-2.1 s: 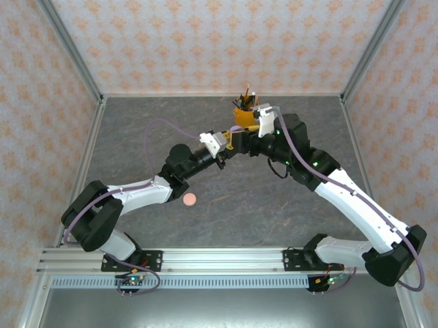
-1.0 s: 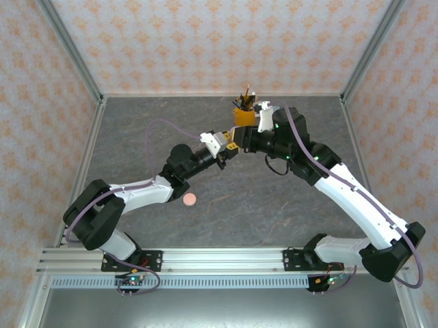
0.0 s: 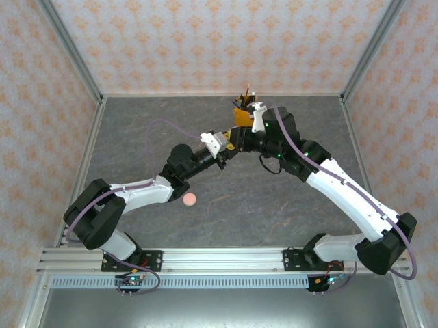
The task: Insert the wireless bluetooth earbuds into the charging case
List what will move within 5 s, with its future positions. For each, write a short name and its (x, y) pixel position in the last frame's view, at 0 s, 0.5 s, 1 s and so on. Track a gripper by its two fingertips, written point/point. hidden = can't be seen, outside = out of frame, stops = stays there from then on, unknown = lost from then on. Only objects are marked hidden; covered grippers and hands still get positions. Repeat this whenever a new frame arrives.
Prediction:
purple round earbud case: (236, 133) (236, 133) (236, 133) (236, 133) (236, 133) (237, 134) (237, 136) (242, 139) (259, 139) hidden (255, 162)
robot's left gripper: (238, 136)/(241, 140) (238, 136)/(241, 140) (238, 136)/(241, 140) (238, 135)/(241, 140) (238, 136)/(241, 140) (238, 136)/(241, 140) (239, 137)/(242, 141) (241, 139)/(244, 143) (258, 141)/(261, 143) (255, 162)/(259, 162) (244, 159)/(262, 157)
robot's right gripper: (230, 133)/(234, 133) (238, 131)/(241, 130) (239, 129)/(243, 129) (238, 129)/(242, 129) (234, 133)/(237, 133) (242, 123)/(246, 123) (232, 120)/(236, 119) (249, 137)/(252, 137) (266, 148)/(271, 149) (265, 154)/(273, 156) (266, 153)/(281, 158)

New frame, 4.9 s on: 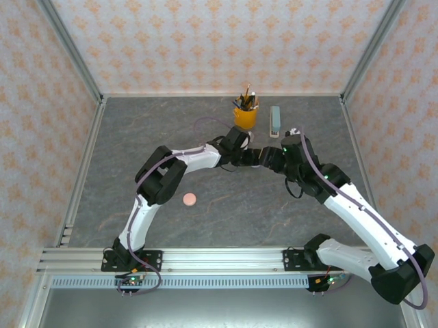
pink round earbud case: (190, 199) (190, 199) (190, 199) (190, 199) (190, 199) (190, 199) hidden hidden hidden (223, 187) (231, 185)
robot's left gripper: (249, 161)/(262, 160) (220, 139)/(242, 139) (171, 133)/(198, 130) (146, 143)/(173, 135) (122, 148)/(145, 132) (115, 153)/(134, 134) (117, 156)/(135, 136) (117, 154)/(135, 134) (121, 156)/(137, 136) (140, 153)/(157, 136) (165, 156)/(185, 145)
robot's right gripper: (265, 153)/(280, 158) (265, 151)/(290, 158) (255, 155)/(280, 161) (223, 179)/(248, 181) (186, 188)/(211, 188) (180, 195)/(202, 194) (182, 198)/(200, 197) (185, 198)/(198, 197) (193, 197)/(204, 196) (221, 185)/(231, 183) (225, 184)/(237, 181)

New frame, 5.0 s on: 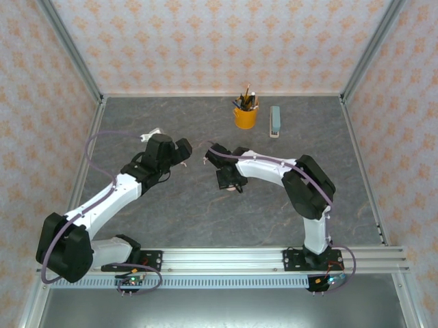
pink round earbud case: (231, 185) (231, 188) (231, 189) (231, 189) (233, 186) (235, 169) (229, 162) (224, 155) stops
robot's left gripper: (165, 156)/(185, 145) (167, 156)/(187, 146) (167, 155)/(188, 145) (170, 155)/(190, 146) (171, 155)/(192, 147) (185, 162)/(203, 156) (196, 164)/(210, 160) (208, 165)/(219, 163) (215, 157)/(225, 156) (217, 155)/(225, 154) (219, 154)/(224, 153)
robot's right gripper: (226, 184)/(237, 181) (225, 187)/(238, 185) (224, 189)/(239, 186) (224, 189)/(237, 186) (228, 186)/(239, 185) (232, 164)/(242, 168) (227, 152)/(235, 158) (222, 149)/(229, 156) stops

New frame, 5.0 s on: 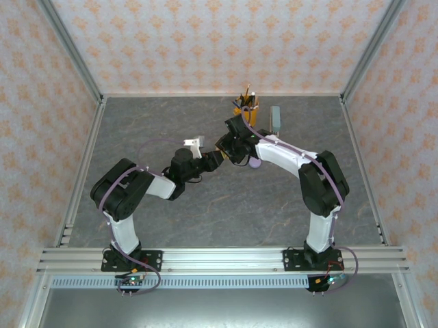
robot's left gripper: (219, 154)/(224, 153) (221, 153)/(223, 153) (220, 152)/(224, 151) (221, 150)/(224, 150) (222, 150)/(225, 150) (223, 152)/(225, 152) (222, 160)/(225, 161) (223, 161)/(226, 162) (223, 161)/(225, 162) (223, 160)/(225, 161) (226, 156)/(228, 157)
robot's right gripper: (219, 147)/(226, 154) (220, 146)/(227, 154) (220, 146)/(227, 153) (220, 144)/(227, 152) (219, 142)/(229, 154) (244, 133)/(255, 145) (240, 154)/(251, 158) (230, 160)/(239, 164) (237, 156)/(245, 160) (242, 148)/(250, 154) (239, 154)/(246, 159)

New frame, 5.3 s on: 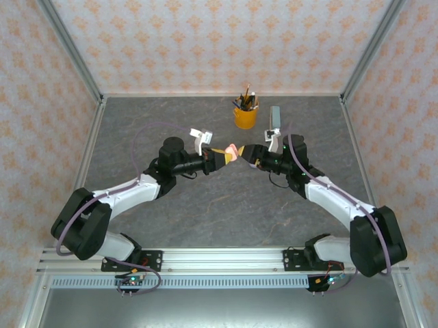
pink round earbud case: (231, 152) (234, 154) (234, 155) (234, 154) (235, 153) (235, 153) (237, 149) (240, 142) (241, 139) (240, 137) (234, 139)
robot's left gripper: (229, 155)/(231, 156) (231, 156)/(232, 157) (232, 156)/(233, 157) (232, 156)/(233, 157) (233, 156)/(234, 157) (234, 155)/(235, 156) (232, 152)/(238, 155) (212, 136)/(230, 142) (181, 126)/(207, 131) (168, 127)/(195, 132) (190, 133)/(214, 138)
robot's right gripper: (239, 151)/(245, 155) (244, 149)/(249, 152) (241, 152)/(245, 155) (240, 153)/(243, 155) (239, 154)/(242, 155) (240, 153)/(241, 154) (241, 153)/(241, 153) (247, 142)/(247, 142) (248, 141)/(248, 141) (248, 139)/(248, 139) (242, 139)/(242, 139)

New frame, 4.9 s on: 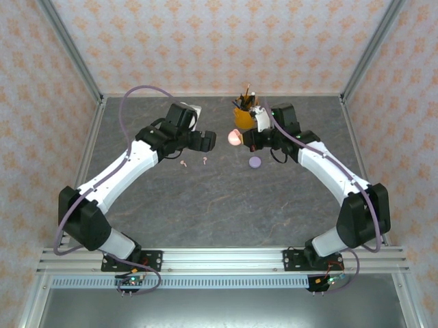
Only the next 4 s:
pink round earbud case: (235, 138) (233, 143) (231, 145) stops
robot's left gripper: (186, 133)/(210, 138) (207, 135)/(223, 141) (220, 145)/(228, 150) (224, 149)/(229, 152) (225, 150)/(229, 153) (227, 151)/(230, 153) stops
robot's right gripper: (242, 138)/(242, 138) (239, 143)/(239, 143) (234, 146)/(234, 146) stops

